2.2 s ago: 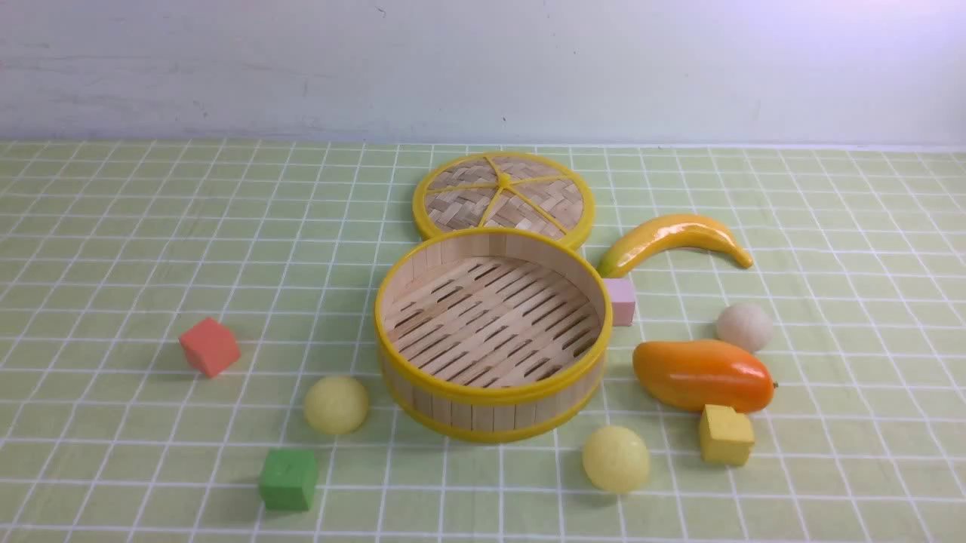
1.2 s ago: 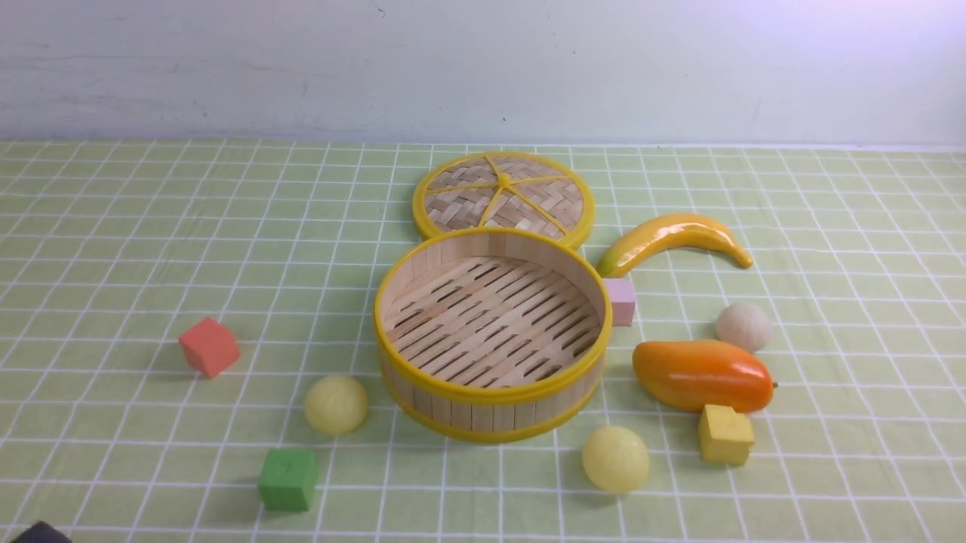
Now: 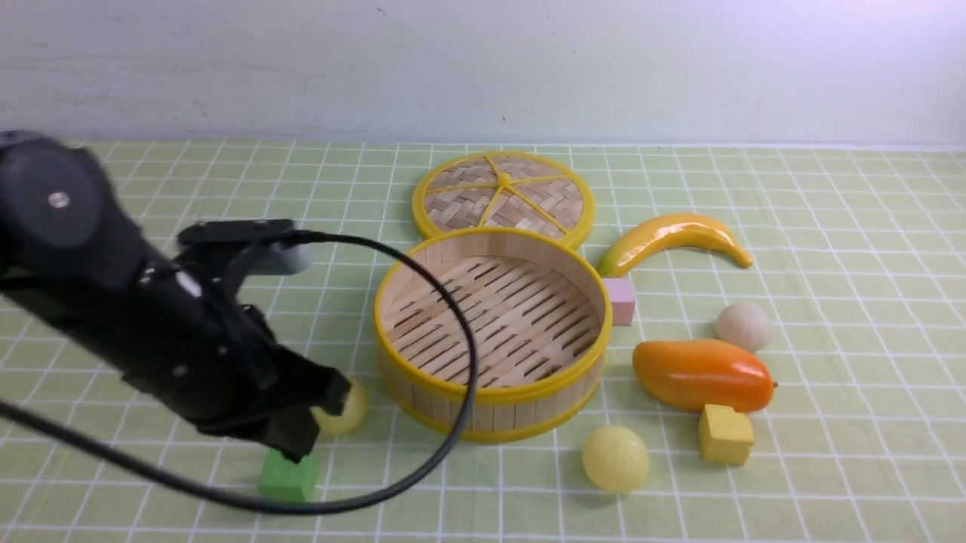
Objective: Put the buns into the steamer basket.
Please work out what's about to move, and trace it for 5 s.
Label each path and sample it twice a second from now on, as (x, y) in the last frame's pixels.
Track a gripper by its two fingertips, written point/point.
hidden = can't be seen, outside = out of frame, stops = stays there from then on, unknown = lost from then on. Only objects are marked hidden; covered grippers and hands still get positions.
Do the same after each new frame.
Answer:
yellow bun: (335, 404) (335, 404) (335, 404) (334, 408) (330, 405) (409, 323) (430, 308) (419, 326) stops
robot's left gripper: (311, 436)/(311, 436) (340, 388)/(350, 390) (342, 364)/(371, 372) (342, 386)/(369, 394) (349, 397)/(349, 397) (382, 308)/(382, 308) (440, 316)/(441, 316) (406, 251)/(449, 259) (340, 331)/(340, 331) (224, 453)/(224, 453) (234, 511)/(234, 511)

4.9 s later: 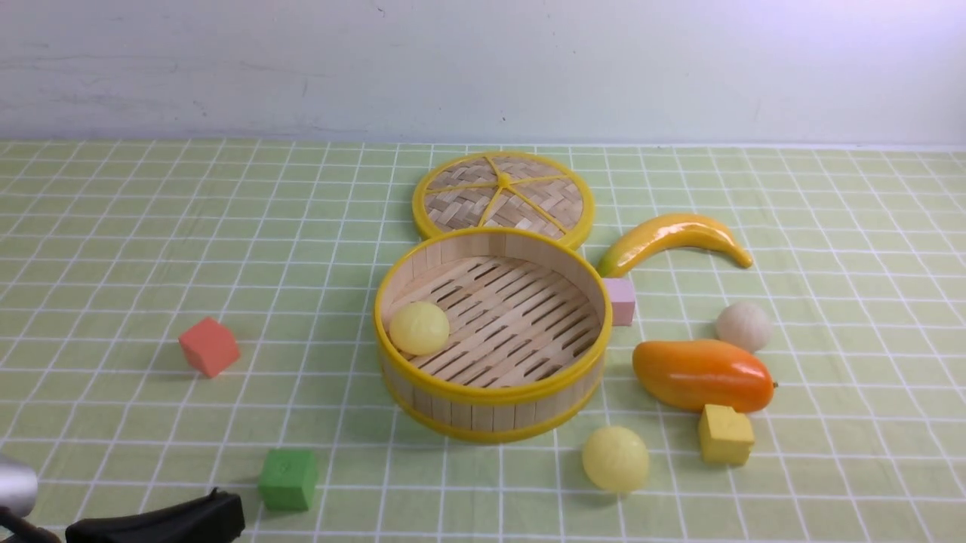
yellow bun: (616, 459) (616, 459) (616, 459) (616, 459) (625, 452) (561, 365) (532, 346) (525, 361) stops
white bun: (743, 327) (743, 327) (743, 327) (743, 327) (743, 327) (743, 327) (743, 327) (743, 327) (743, 327) (744, 322) (710, 309)
robot's right gripper: outside (803, 488)/(835, 485) (601, 444)/(634, 434) (587, 442)/(618, 431) (605, 447)/(609, 445) (554, 300)/(557, 299) (506, 340)/(537, 331) (738, 294)/(772, 287) (736, 313)/(766, 315) (731, 315)/(755, 315) (710, 239)/(713, 239)

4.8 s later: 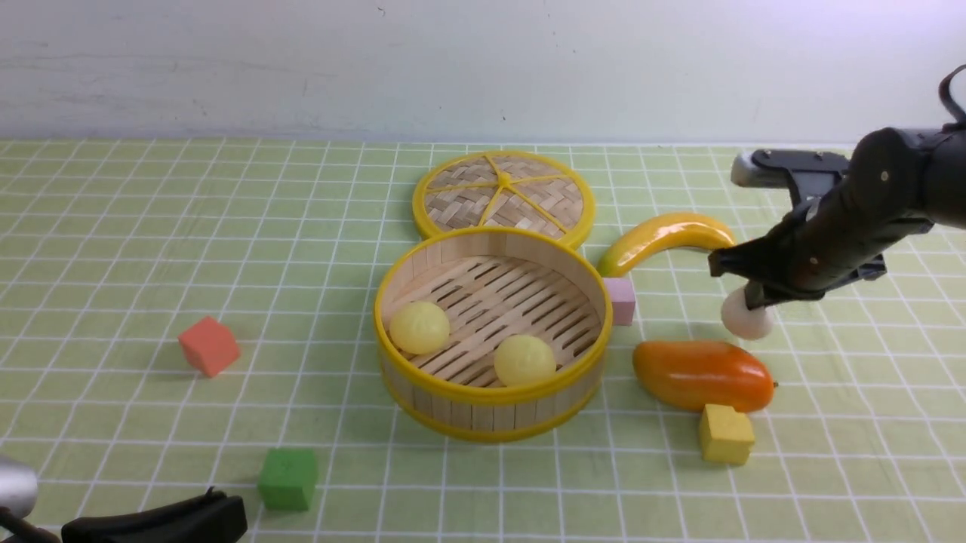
white bun: (747, 312) (637, 303) (528, 293) (506, 291) stops
robot's left gripper: (229, 510)/(240, 513) (228, 509)/(240, 513) (228, 509)/(241, 513) (227, 509)/(241, 514) (226, 509)/(242, 514) (225, 509)/(243, 514) (224, 508)/(244, 514) (224, 508)/(245, 514) (147, 423)/(170, 427) outside outside
robot's right gripper: (747, 299)/(750, 299) (550, 229)/(553, 228) (493, 281)/(527, 270) (701, 253)/(703, 253) (938, 386)/(939, 386) outside outside stops

